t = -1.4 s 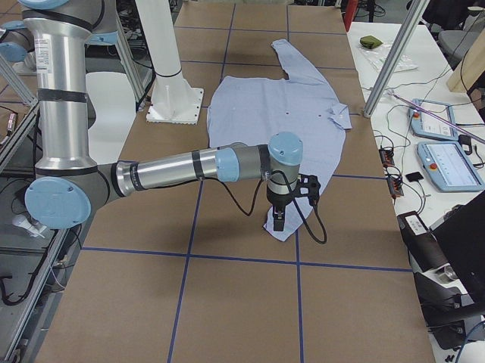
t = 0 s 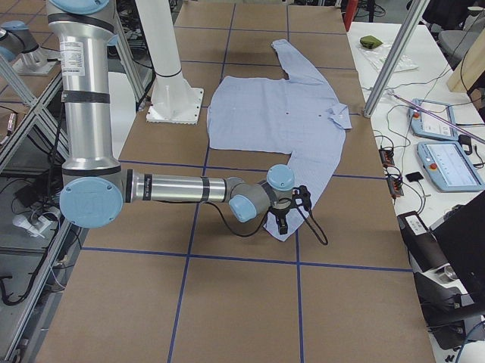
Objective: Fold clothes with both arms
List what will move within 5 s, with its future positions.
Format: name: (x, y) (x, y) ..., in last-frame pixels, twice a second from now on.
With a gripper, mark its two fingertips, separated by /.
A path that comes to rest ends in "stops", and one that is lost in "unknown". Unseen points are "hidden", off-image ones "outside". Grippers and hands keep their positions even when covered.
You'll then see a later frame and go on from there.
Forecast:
robot's right gripper: (276, 209)/(281, 230) (278, 218)/(285, 238) (282, 225)/(288, 243) (285, 225)/(291, 241) (284, 228)/(289, 242) (282, 230)/(286, 243) (282, 233)/(284, 239) (286, 229)/(287, 233) (288, 228)/(289, 229) (289, 227)/(289, 227) (299, 197)/(299, 197)

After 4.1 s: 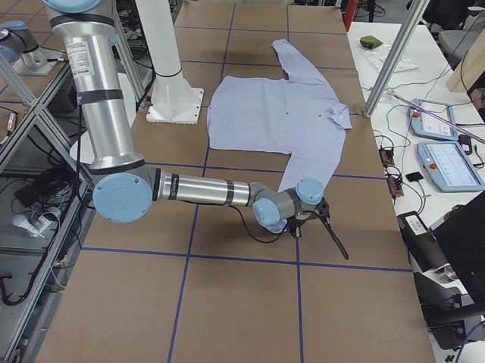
light blue long-sleeved shirt: (283, 126) (283, 124) (283, 122) (283, 118) (282, 113) stops
robot's left gripper: outside/(285, 0) outside/(285, 0) outside outside outside outside outside outside outside outside (285, 3)/(283, 9)
robot's right gripper: (289, 228)/(289, 228) (290, 223)/(290, 224) (302, 185)/(302, 186) (312, 131)/(312, 132) (317, 89)/(318, 89) (314, 70)/(314, 70) (306, 73)/(306, 73) (298, 73)/(299, 73) (300, 75)/(301, 77) (299, 65)/(302, 78) (297, 72)/(298, 86)

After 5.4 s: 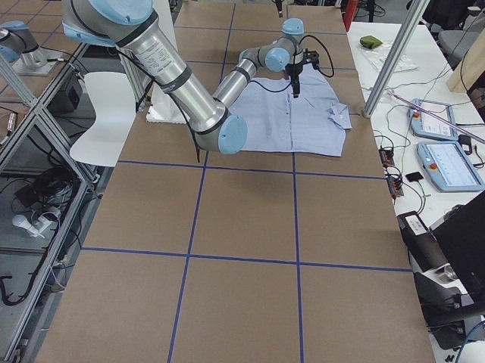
robot's left gripper: (280, 13)/(280, 18) (277, 27)/(280, 30) (275, 36)/(279, 39) (276, 39)/(278, 42) (278, 41)/(279, 42) (278, 41)/(278, 41) (280, 40)/(280, 40) (295, 39)/(295, 39) (311, 46)/(311, 46) (311, 64)/(311, 64) (303, 84)/(303, 84)
robot's right gripper: (293, 84)/(296, 97) (287, 96)/(291, 110) (286, 99)/(290, 113) (286, 100)/(290, 114) (286, 101)/(290, 114) (286, 102)/(290, 116) (284, 107)/(287, 122) (279, 123)/(282, 139) (273, 138)/(277, 154) (273, 143)/(277, 159) (273, 144)/(277, 161)

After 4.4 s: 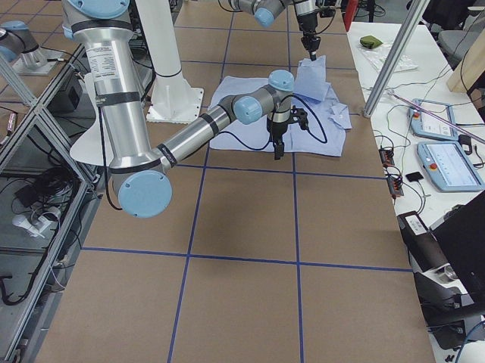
robot's left gripper: (314, 61)/(314, 61) (304, 79)/(304, 79) (287, 111)/(287, 111) (266, 120)/(269, 122) (267, 102)/(270, 106) (260, 74)/(260, 78) (257, 66)/(256, 70) stops
robot's right gripper: (273, 142)/(277, 159) (273, 144)/(277, 160) (273, 146)/(277, 163) (272, 145)/(276, 162) (268, 136)/(270, 153) (253, 126)/(252, 141) (235, 125)/(232, 140) (224, 133)/(220, 147) (220, 136)/(217, 149) (217, 138)/(215, 149) (216, 139)/(213, 150)

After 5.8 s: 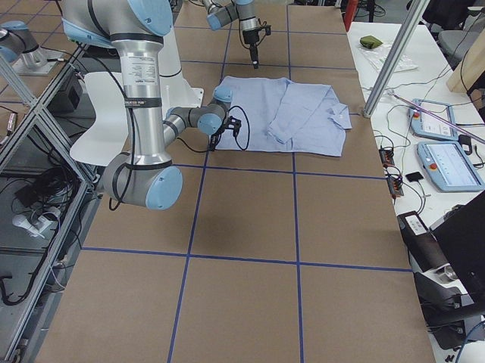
robot's left gripper: (257, 65)/(256, 69) (257, 66)/(257, 70) (258, 65)/(257, 69) (258, 65)/(257, 69) (258, 65)/(257, 69) (252, 66)/(252, 71) (240, 70)/(241, 76) (234, 73)/(235, 79) (232, 75)/(233, 81) stops
robot's right gripper: (214, 141)/(212, 151) (213, 143)/(212, 150) (213, 144)/(212, 149) (213, 145)/(213, 146) (213, 140)/(213, 141) (215, 135)/(215, 135) (219, 131)/(219, 131) stops

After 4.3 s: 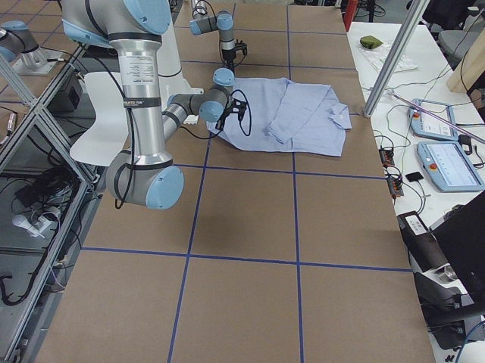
light blue long-sleeved shirt: (278, 115) (278, 115) (278, 115) (278, 115) (278, 115) (277, 113) (274, 110) (270, 105) (268, 102) (270, 102) (273, 102)
robot's left gripper: (232, 76)/(233, 81) (232, 77)/(232, 80) (232, 77)/(232, 80) (232, 78)/(232, 79) (232, 78)/(232, 78) (230, 73)/(230, 74) (227, 66)/(227, 67) (218, 57)/(218, 57) (213, 54)/(213, 54) (222, 54)/(222, 54) (245, 49)/(245, 50)
robot's right gripper: (221, 129)/(221, 130) (221, 130)/(221, 130) (221, 130)/(221, 130) (221, 130)/(221, 130) (221, 131)/(221, 131) (220, 127)/(220, 127) (217, 118)/(216, 119) (216, 111)/(216, 112) (216, 109)/(216, 109) (220, 110)/(220, 110) (240, 110)/(239, 111)

